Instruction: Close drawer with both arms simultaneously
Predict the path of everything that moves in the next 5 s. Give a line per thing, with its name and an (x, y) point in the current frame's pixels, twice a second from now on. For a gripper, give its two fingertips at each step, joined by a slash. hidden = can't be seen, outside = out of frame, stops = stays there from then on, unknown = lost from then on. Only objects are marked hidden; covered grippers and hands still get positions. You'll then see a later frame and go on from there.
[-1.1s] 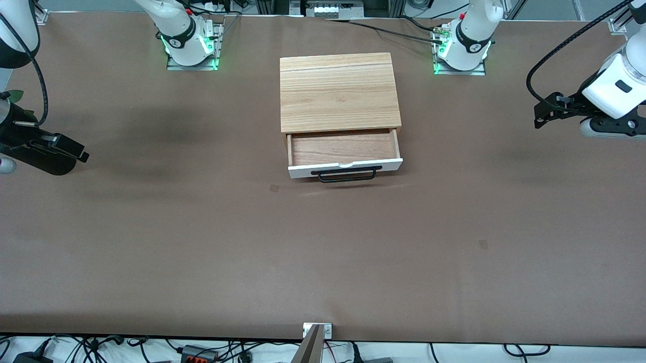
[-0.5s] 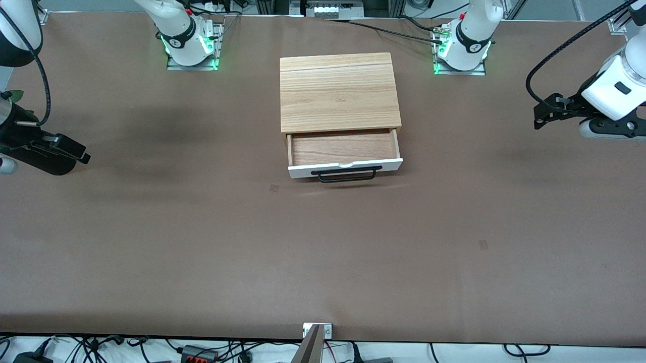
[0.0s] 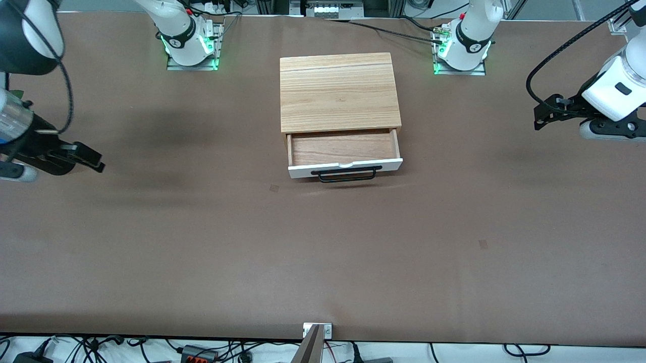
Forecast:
white-fronted wooden drawer: (343, 152) (343, 152) (343, 152) (343, 152) (343, 152) (343, 152) (343, 152) (343, 151) (343, 148) (342, 143) (341, 138)
robot's left gripper: (536, 127)/(578, 129) (534, 124)/(576, 126) (527, 131)/(567, 133) (501, 157)/(536, 162) (472, 188)/(505, 195) (417, 206)/(448, 214) (372, 188)/(397, 195) (367, 167)/(392, 174) (368, 162)/(392, 168) (368, 157)/(392, 164) (367, 147)/(391, 153)
robot's right gripper: (66, 164)/(100, 169) (70, 162)/(104, 167) (64, 154)/(99, 159) (122, 179)/(153, 180) (188, 196)/(213, 197) (231, 208)/(254, 210) (261, 214)/(283, 216) (278, 200)/(299, 202) (275, 172)/(296, 174) (274, 158)/(296, 159) (276, 151)/(298, 151)

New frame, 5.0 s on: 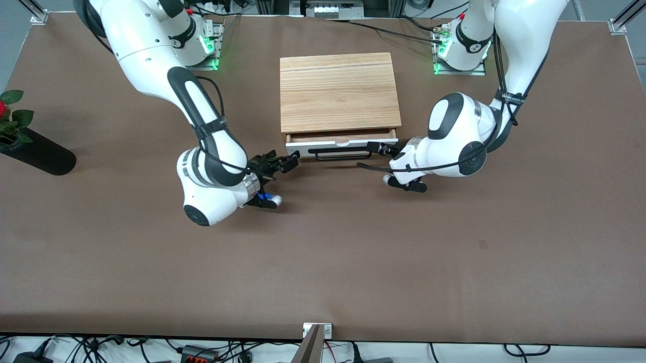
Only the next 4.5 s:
robot's left gripper: (367, 148)/(391, 154) (366, 140)/(390, 146) (365, 135)/(389, 141) (370, 144)/(394, 151) (446, 176)/(479, 183) (520, 172)/(560, 174) (533, 145)/(574, 144) (536, 136)/(576, 137) stops
robot's right gripper: (276, 152)/(297, 152) (276, 140)/(298, 140) (273, 142)/(295, 143) (243, 173)/(265, 175) (168, 191)/(189, 197) (69, 190)/(86, 200) (8, 186)/(40, 198) (33, 138)/(69, 143) (36, 131)/(73, 134) (35, 131)/(72, 134)

